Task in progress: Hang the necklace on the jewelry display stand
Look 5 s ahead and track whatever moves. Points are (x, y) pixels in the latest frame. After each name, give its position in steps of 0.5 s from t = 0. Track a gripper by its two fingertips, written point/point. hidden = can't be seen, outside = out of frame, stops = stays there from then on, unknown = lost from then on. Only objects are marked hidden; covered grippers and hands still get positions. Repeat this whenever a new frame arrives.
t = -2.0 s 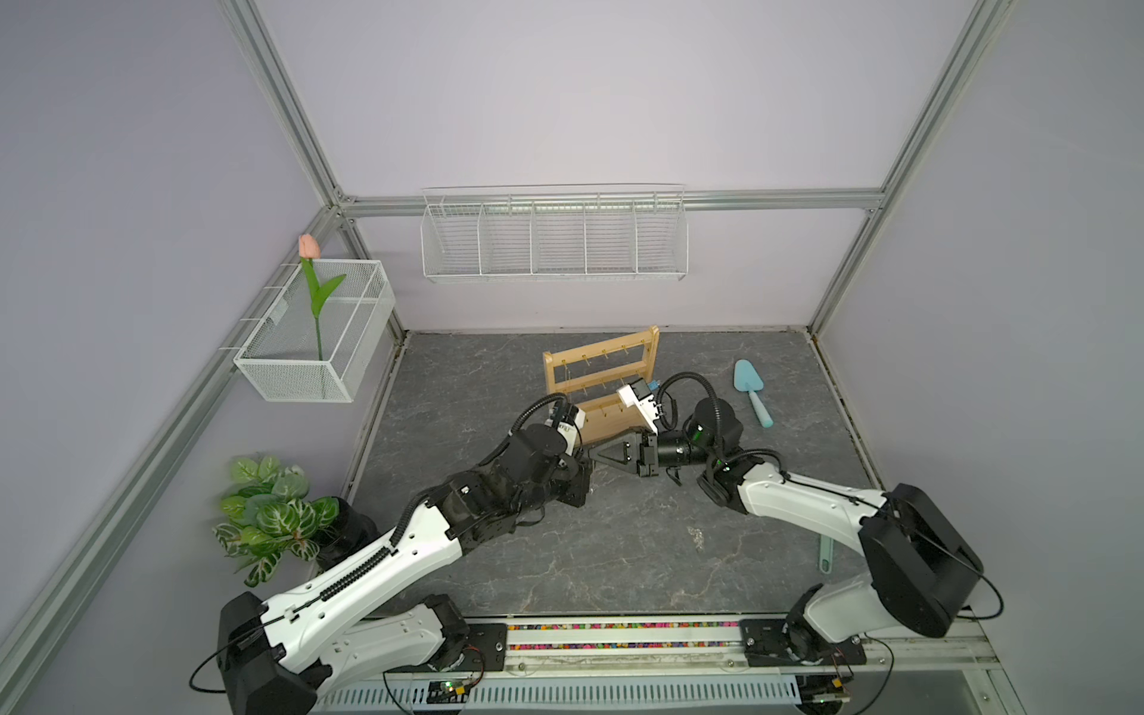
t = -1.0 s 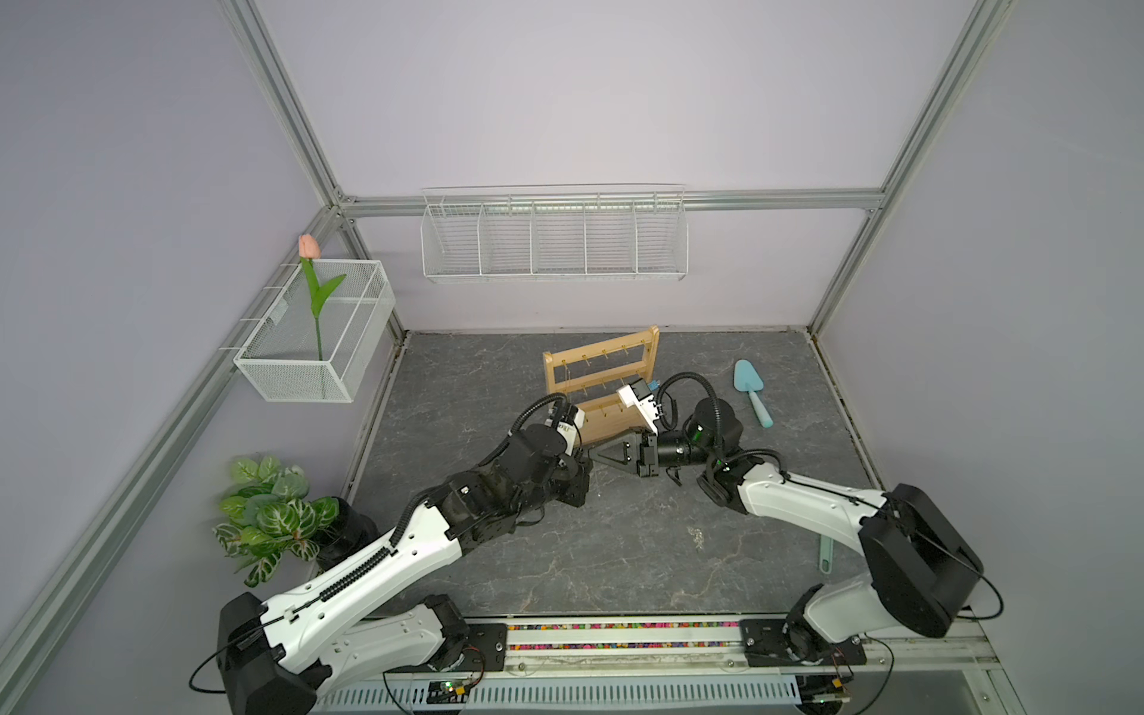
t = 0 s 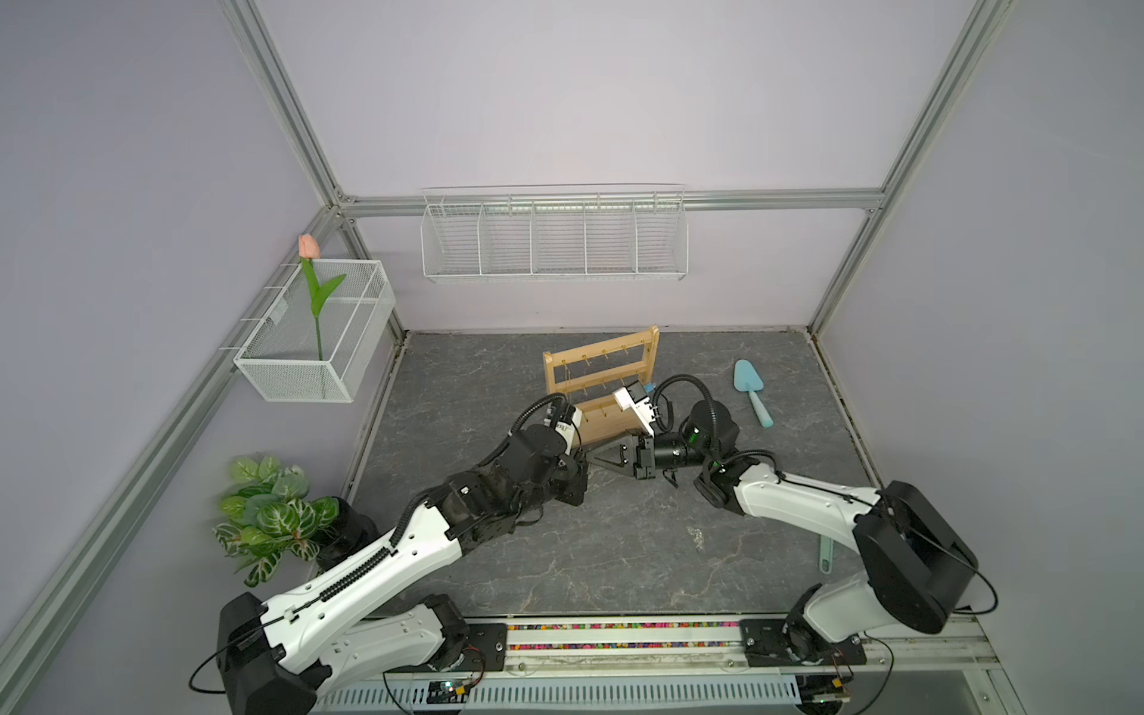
thin chain necklace: (590, 467) (590, 466) (590, 465) (587, 464) (586, 463) (586, 463) (584, 463) (584, 461) (592, 446) (598, 420) (597, 401)
robot's left gripper: (584, 461)/(590, 462) (582, 460)/(590, 462) (581, 457)/(592, 460) (580, 454)/(588, 456) (579, 445)/(586, 446) (584, 443)/(584, 444) (578, 440)/(578, 440) (574, 437)/(575, 438) (579, 434)/(579, 434) (586, 393)/(586, 394) (590, 362)/(590, 363)
robot's right gripper: (585, 457)/(585, 457) (583, 457)/(583, 456) (581, 452)/(581, 452) (580, 451)/(580, 451) (580, 452)/(580, 452) (579, 453)/(579, 453) (583, 452)/(582, 452) (586, 448)/(586, 448) (601, 433)/(601, 433) (609, 379)/(609, 379) (604, 366)/(604, 366)

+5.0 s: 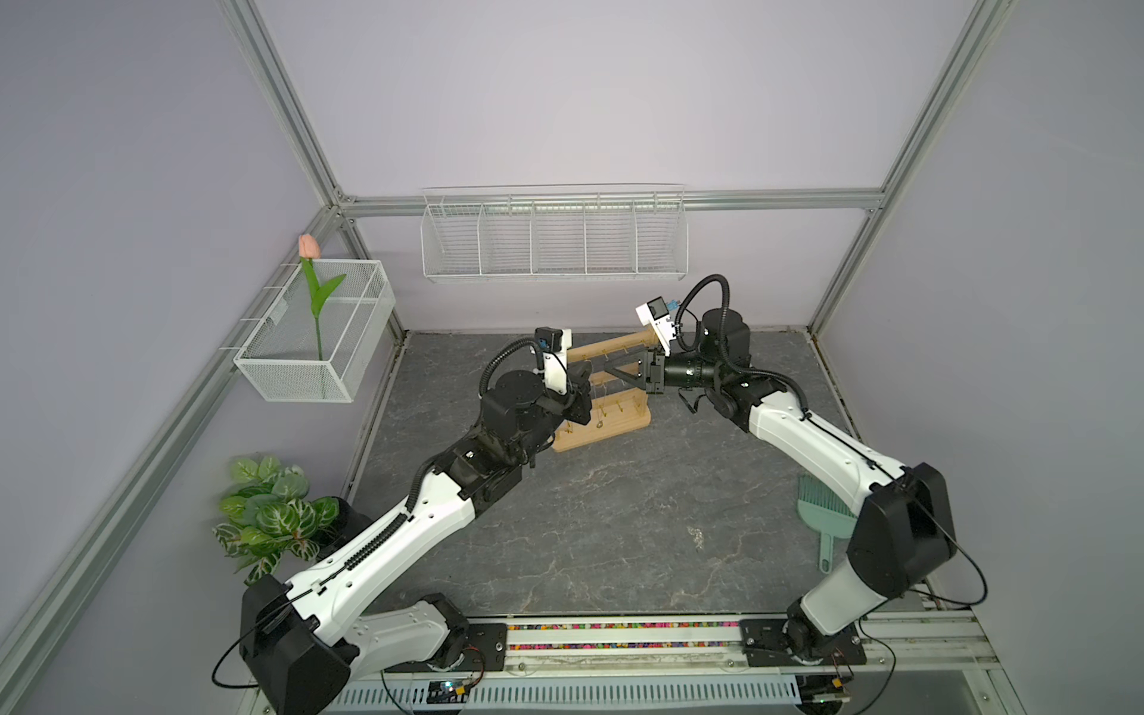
thin chain necklace: (597, 402) (593, 391) (589, 384) (589, 380) (596, 380) (602, 379) (600, 378) (597, 377) (604, 380) (609, 386) (615, 394)
robot's left gripper: (590, 364)/(590, 364) (582, 354)/(583, 354) (575, 351)/(576, 351) (579, 345)/(579, 345) (591, 340)/(592, 340) (595, 340)/(596, 340) (592, 337)/(592, 337) (592, 336)/(593, 336) (600, 343)/(600, 343) (604, 346)/(605, 347) (609, 370)/(609, 370)
robot's right gripper: (604, 367)/(605, 366) (600, 353)/(600, 353) (596, 344)/(596, 343) (597, 339)/(597, 339) (611, 341)/(612, 341) (616, 338)/(617, 338) (608, 335)/(608, 334) (607, 338)/(608, 338) (617, 343)/(617, 343) (622, 352)/(622, 352) (625, 367)/(626, 367)

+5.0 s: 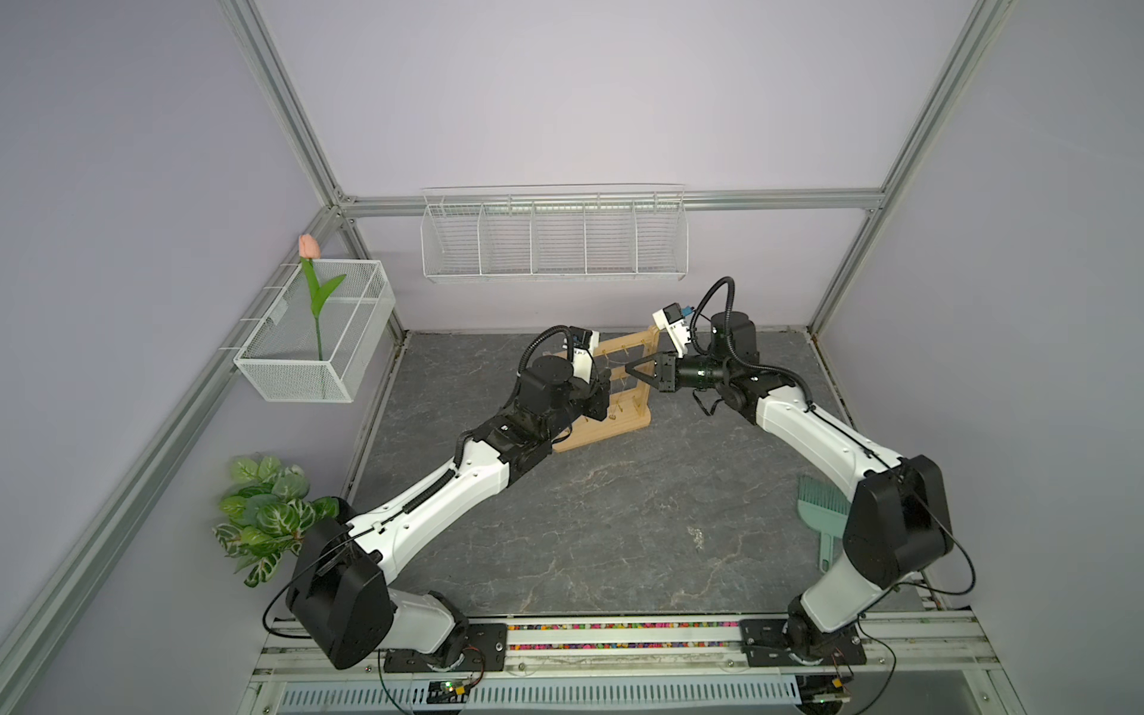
robot's left gripper: (608, 371)/(609, 372) (600, 382)/(600, 382) (599, 387)/(599, 387) (601, 386)/(601, 386) (601, 386)/(601, 386) (592, 382)/(593, 382) (597, 385)/(598, 385) (588, 387)/(589, 387) stops
robot's right gripper: (625, 368)/(626, 368) (627, 376)/(628, 376) (629, 380)/(629, 380) (624, 387)/(624, 387) (622, 390)/(622, 390) (616, 390)/(617, 389) (616, 393)/(617, 392) (622, 388)/(623, 388) (616, 394)/(617, 393) stops

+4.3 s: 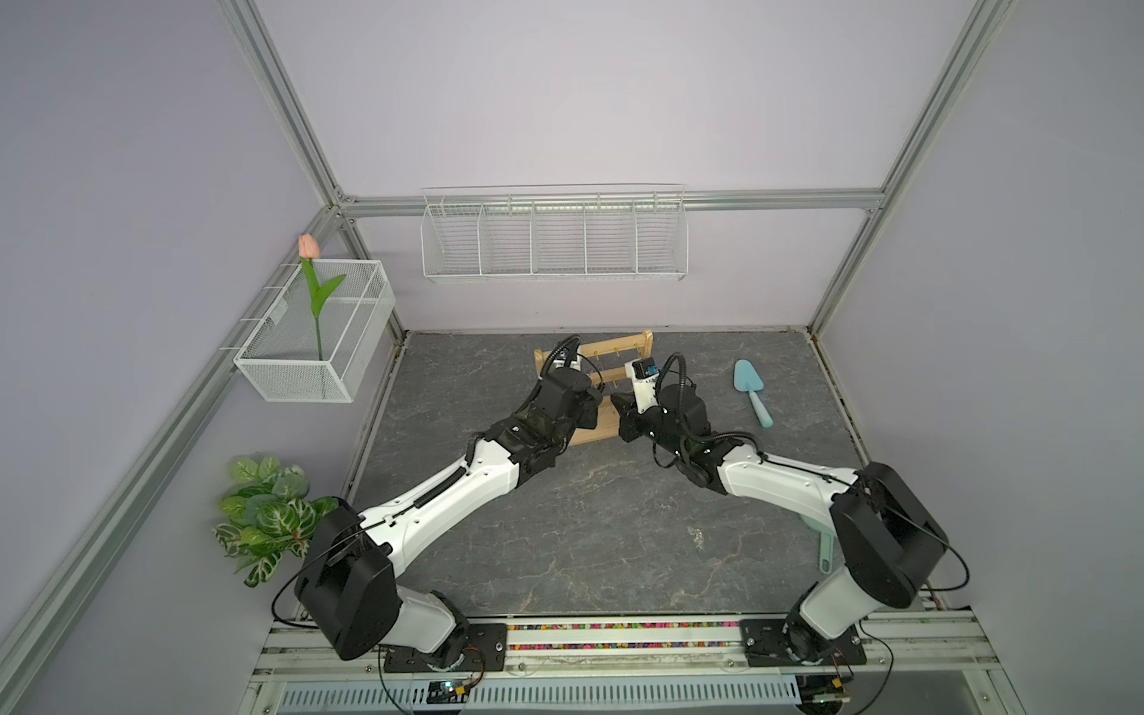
robot's right gripper: (611, 397)/(612, 396) (611, 395)/(612, 395) (610, 399)/(611, 398) (604, 399)/(609, 397) (600, 400)/(610, 395) (594, 385)/(603, 381) (594, 382)/(598, 380) (594, 379)/(595, 379) (599, 382)/(599, 382) stops

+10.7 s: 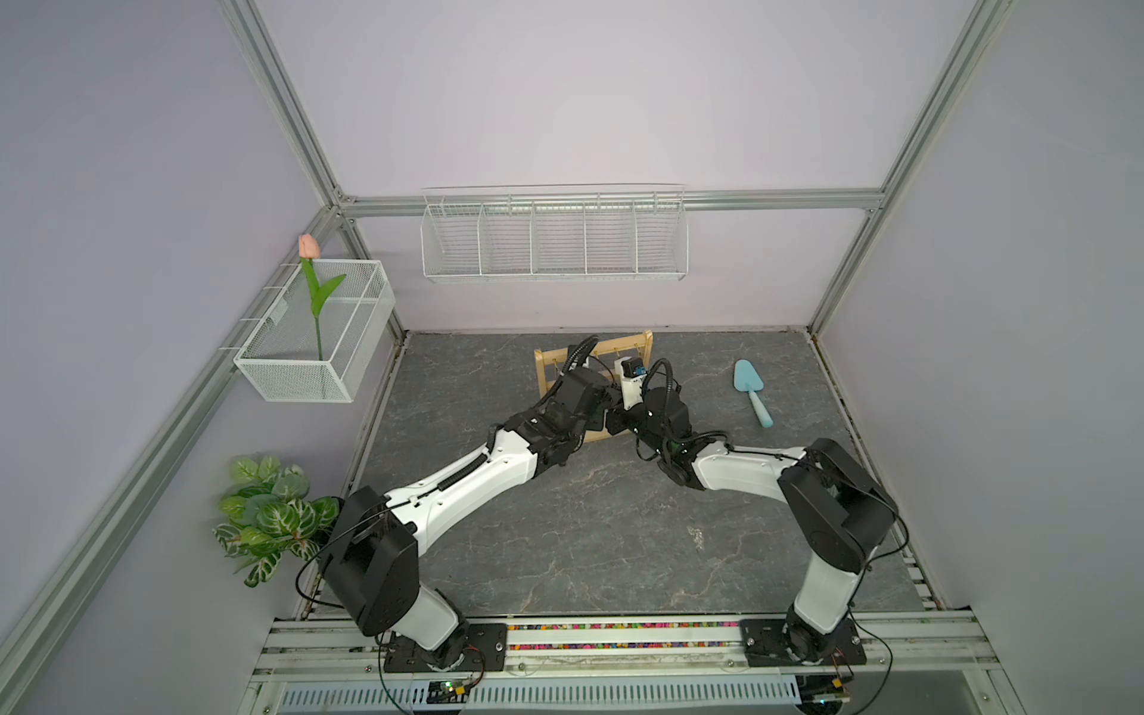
robot's left gripper: (580, 393)/(587, 394) (577, 392)/(588, 392) (564, 419)/(577, 418) (558, 427)/(571, 425) (548, 427)/(562, 425) (544, 431)/(558, 429) (568, 475)/(582, 475) (573, 505)/(587, 505) stops
robot's right gripper: (600, 388)/(601, 387) (599, 385)/(600, 385) (598, 385)/(599, 384) (597, 388)/(604, 385) (604, 385)/(612, 381) (614, 398)/(626, 392) (668, 483)/(680, 480) (694, 532)/(704, 531) (701, 541)/(710, 541) stops

